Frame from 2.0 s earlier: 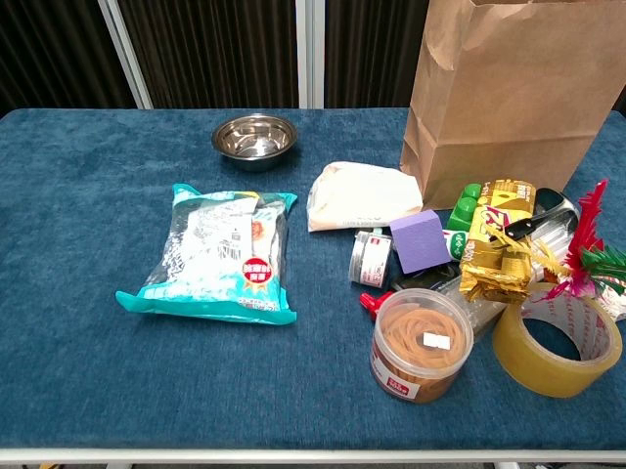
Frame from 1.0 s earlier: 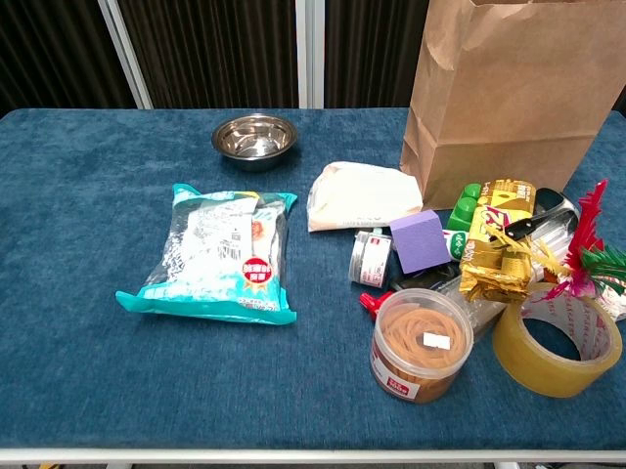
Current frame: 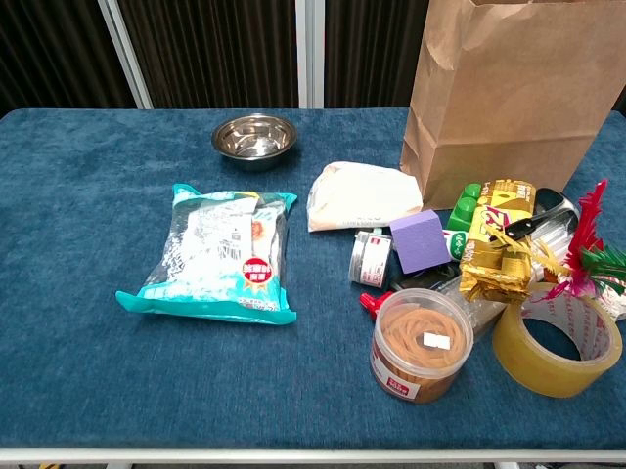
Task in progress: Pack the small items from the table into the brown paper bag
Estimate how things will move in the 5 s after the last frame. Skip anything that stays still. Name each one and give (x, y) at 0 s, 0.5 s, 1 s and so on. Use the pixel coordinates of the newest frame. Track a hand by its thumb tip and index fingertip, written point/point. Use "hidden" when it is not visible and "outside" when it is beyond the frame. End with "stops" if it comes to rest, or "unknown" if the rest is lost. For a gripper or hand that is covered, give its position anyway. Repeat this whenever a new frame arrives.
colorful feather shuttlecock: (579, 254) (579, 254) (579, 254) (579, 253) (578, 242) (575, 216) (592, 220) hidden hidden hidden hidden
five-fingered robot hand: outside (604, 293)/(589, 238) (579, 296)/(567, 241) (571, 294)/(558, 244) (570, 287)/(561, 244) (564, 275)/(563, 243) (569, 259)/(571, 245) outside outside outside outside

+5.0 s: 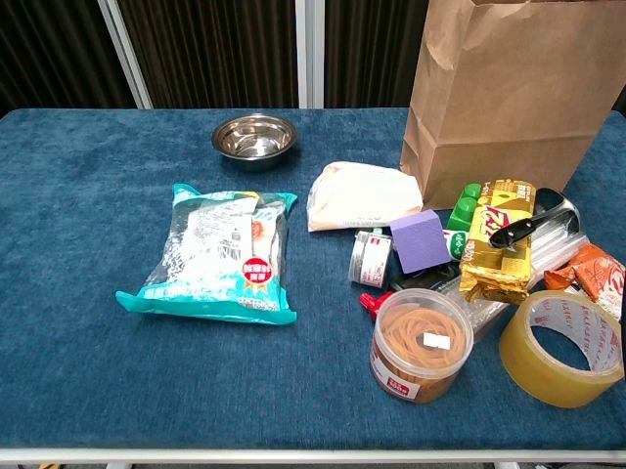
five-fingered robot hand: outside outside outside outside outside outside (499, 110)/(484, 0) (612, 182)/(572, 127) (605, 219)/(591, 190) (581, 218)/(571, 193) (562, 219)/(557, 200)

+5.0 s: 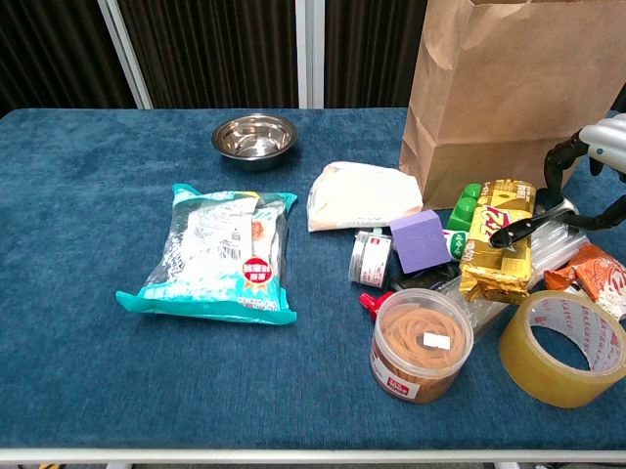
metal spoon: (539, 218) (538, 218) (537, 220) (560, 213) (576, 187) (573, 61) hidden hidden hidden hidden hidden
five-fingered robot hand: (562, 219)/(557, 200) (546, 225)/(537, 203) (546, 224)/(543, 209) (564, 224)/(560, 205) (576, 189)/(577, 173) (558, 46)/(562, 33) outside outside outside outside outside

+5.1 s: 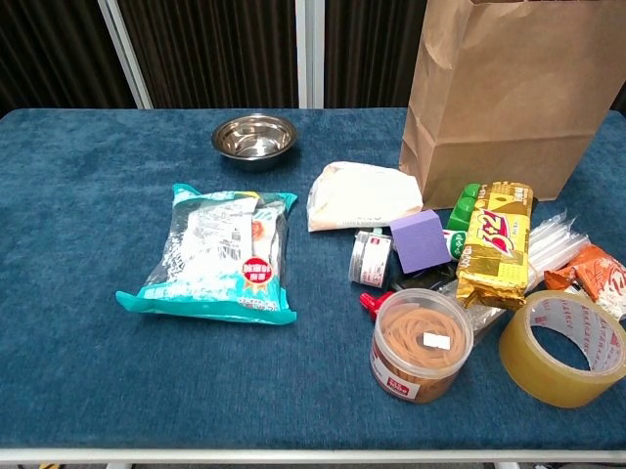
gold biscuit packet: (496, 245) (496, 245) (496, 245) (496, 245) (496, 245) (496, 245) (496, 245) (481, 240) stops
five-fingered robot hand: outside outside outside outside outside outside (533, 184)/(476, 142) (497, 222)/(454, 209) (518, 219)/(451, 178) (523, 241)/(449, 202) (521, 245)/(455, 210)

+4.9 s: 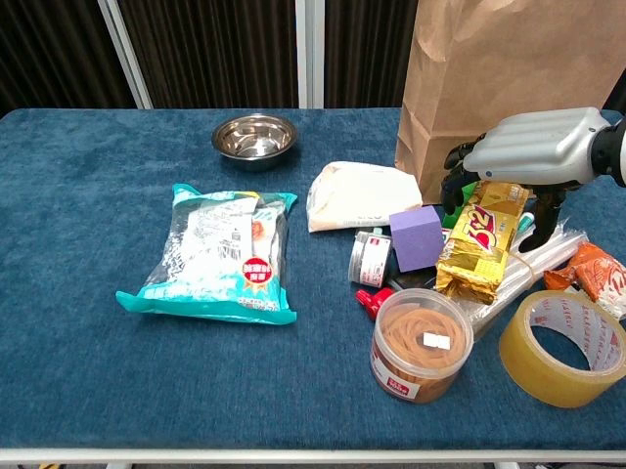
gold biscuit packet: (481, 240) (488, 230) (465, 147) hidden hidden hidden hidden hidden hidden hidden hidden
five-fingered robot hand: (520, 249)/(449, 213) (523, 231)/(479, 197) (502, 152)/(460, 107) outside outside outside outside outside outside outside (600, 281)/(522, 217)

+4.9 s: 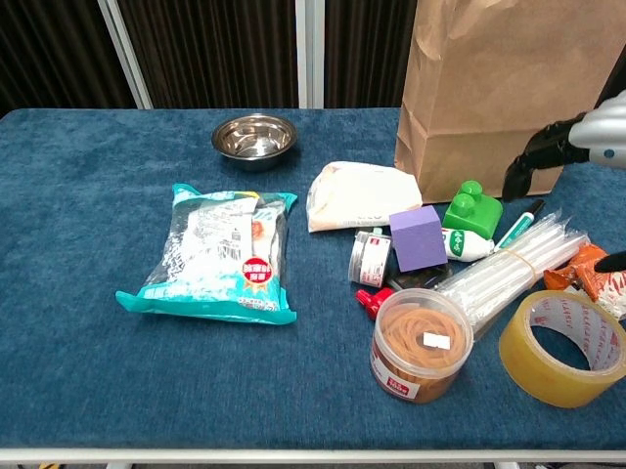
roll of packing tape: (563, 349) (563, 349) (563, 349) (564, 348) (562, 343) (555, 328) (560, 302) hidden hidden hidden hidden
five-fingered robot hand: (596, 267)/(508, 200) (620, 338)/(581, 284) (624, 376)/(596, 323) (624, 391)/(598, 351) (618, 390)/(592, 360) (598, 371)/(601, 350) (601, 349)/(608, 327) outside outside outside outside

